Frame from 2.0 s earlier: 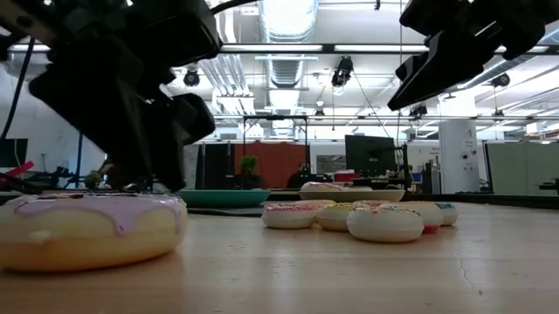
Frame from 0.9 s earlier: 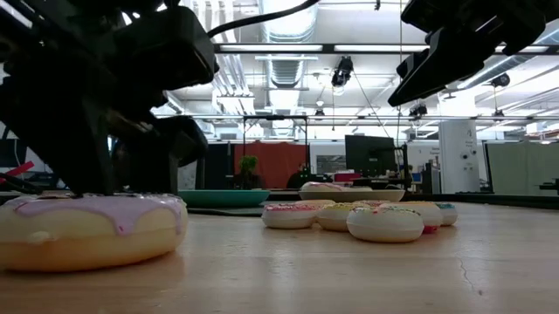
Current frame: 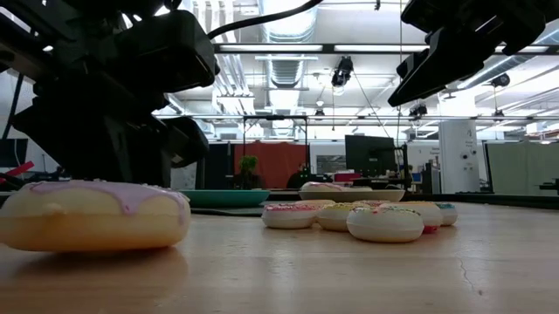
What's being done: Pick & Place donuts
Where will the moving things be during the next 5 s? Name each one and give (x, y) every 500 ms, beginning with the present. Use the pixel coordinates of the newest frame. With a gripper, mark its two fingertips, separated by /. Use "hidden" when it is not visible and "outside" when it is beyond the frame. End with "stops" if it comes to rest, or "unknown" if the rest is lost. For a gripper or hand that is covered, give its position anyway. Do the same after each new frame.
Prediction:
large purple-iced donut: (93, 216) (118, 212) (207, 181) (283, 149) (330, 128) (365, 153) (374, 168) (375, 172) (375, 176) (375, 181) (376, 185)
robot's left gripper: (154, 222)/(130, 218) (169, 209)/(150, 205) (227, 178)/(216, 177) (289, 137)/(290, 139) (320, 120)/(325, 119) (359, 148)/(365, 148) (359, 166)/(365, 166) (362, 166)/(368, 165) (362, 167)/(368, 166) (359, 167)/(369, 167) (356, 144)/(366, 143)
robot's right gripper: (400, 98)/(393, 103) (400, 98)/(393, 103) (408, 108)/(400, 112) (420, 125)/(413, 128) (423, 127)/(415, 130) (424, 128)/(416, 131) (428, 130)/(420, 132) stops

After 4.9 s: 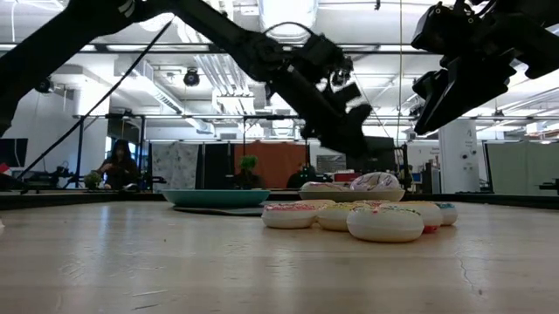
small red-iced donut: (0, 229) (0, 229) (0, 229) (0, 229) (0, 229) (0, 229) (0, 227) (0, 222) (4, 212) (100, 173) (187, 156)
robot's left gripper: (358, 153)/(368, 152) (309, 118)/(314, 115) (224, 86)/(223, 76) (104, 118)/(78, 98) (4, 189)/outside outside outside outside outside (118, 168)/(113, 169) (187, 147)/(188, 149)
robot's right gripper: (428, 130)/(420, 132) (426, 130)/(418, 132) (394, 102)/(387, 106) (387, 135)/(379, 138) (381, 119)/(374, 122) stops

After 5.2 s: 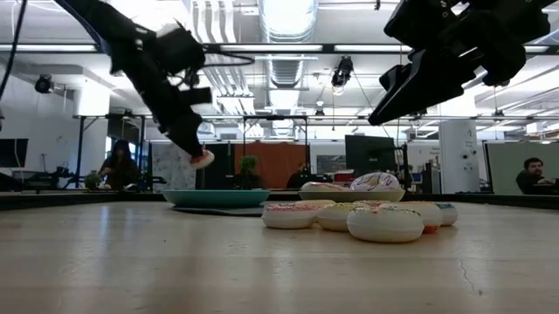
small red-iced donut: (203, 160) (209, 182) (213, 184) hidden hidden hidden hidden hidden hidden hidden hidden
robot's left gripper: (199, 157)/(200, 158) (208, 182)/(210, 184) (210, 180)/(212, 183) (203, 166)/(206, 169) (192, 112)/(193, 109) (201, 95)/(202, 89) (206, 88)/(207, 81) (206, 87)/(208, 79) (206, 87)/(208, 80) (206, 88)/(207, 81) (199, 96)/(200, 89)
robot's right gripper: (380, 120)/(373, 123) (380, 121)/(374, 124) (382, 123)/(375, 125) (381, 126)/(375, 129) (458, 157)/(446, 162) outside outside outside outside outside (470, 153)/(470, 153)

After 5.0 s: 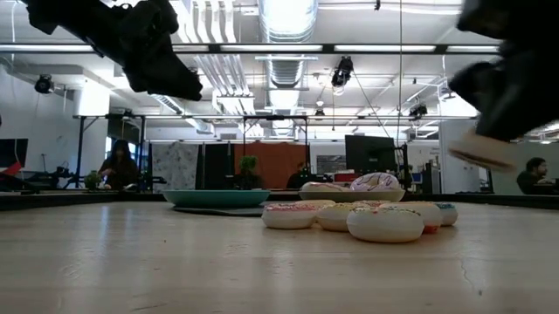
small cream-coloured donut: (484, 152) (394, 152) (304, 152) (234, 154) (241, 162) (243, 164) (241, 166) (237, 169) (231, 181) hidden hidden
robot's left gripper: (199, 96)/(200, 89) (173, 88)/(171, 79) (158, 73)/(154, 64) stops
robot's right gripper: (470, 153)/(470, 153) (318, 87)/(318, 87) (247, 111)/(247, 111) (239, 163)/(239, 163) (246, 166)/(246, 166) (244, 163)/(246, 163) (243, 163)/(247, 163) (238, 163)/(244, 163) (238, 154)/(244, 155) (235, 158)/(241, 159) (256, 158)/(260, 158)

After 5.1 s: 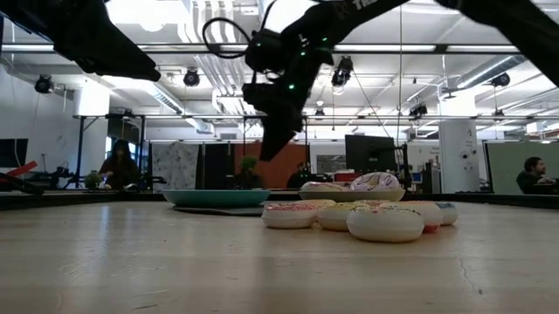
small blue-iced donut: (435, 215) (435, 215) (435, 215) (435, 209) (434, 202) (436, 215) (436, 215) hidden hidden hidden (349, 139)
robot's right gripper: (264, 158)/(267, 159) (326, 136)/(324, 139) (405, 163)/(399, 166) (435, 187)/(419, 189) (443, 216)/(420, 214) (438, 193)/(415, 194) (442, 210)/(415, 208) (443, 226)/(417, 220) (438, 223)/(417, 217) (431, 202)/(414, 200) (346, 134)/(336, 136)

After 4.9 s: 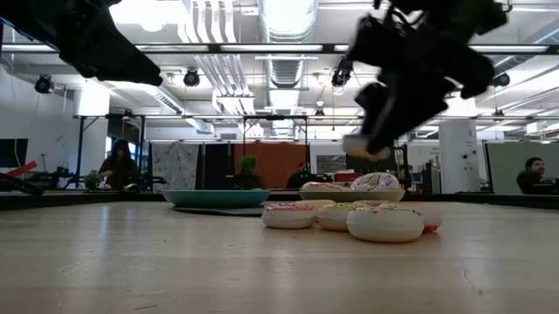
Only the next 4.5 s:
small blue-iced donut: (367, 147) (276, 106) (262, 130) (248, 154) (234, 178) (238, 192) stops
robot's left gripper: (160, 79)/(159, 72) (161, 78)/(160, 71) (161, 78)/(160, 71) (161, 78)/(159, 71) (161, 77)/(160, 70) (161, 77)/(160, 70) (161, 77)/(160, 70) (162, 76)/(161, 69) (174, 83)/(170, 75) (233, 126)/(228, 122)
robot's right gripper: (369, 152)/(357, 153) (276, 111)/(274, 111) (222, 150)/(224, 150) (219, 175)/(224, 174) (230, 179)/(236, 180) (232, 179)/(240, 180) (232, 153)/(240, 156) (256, 138)/(257, 144) (328, 110)/(323, 121) (386, 116)/(377, 127)

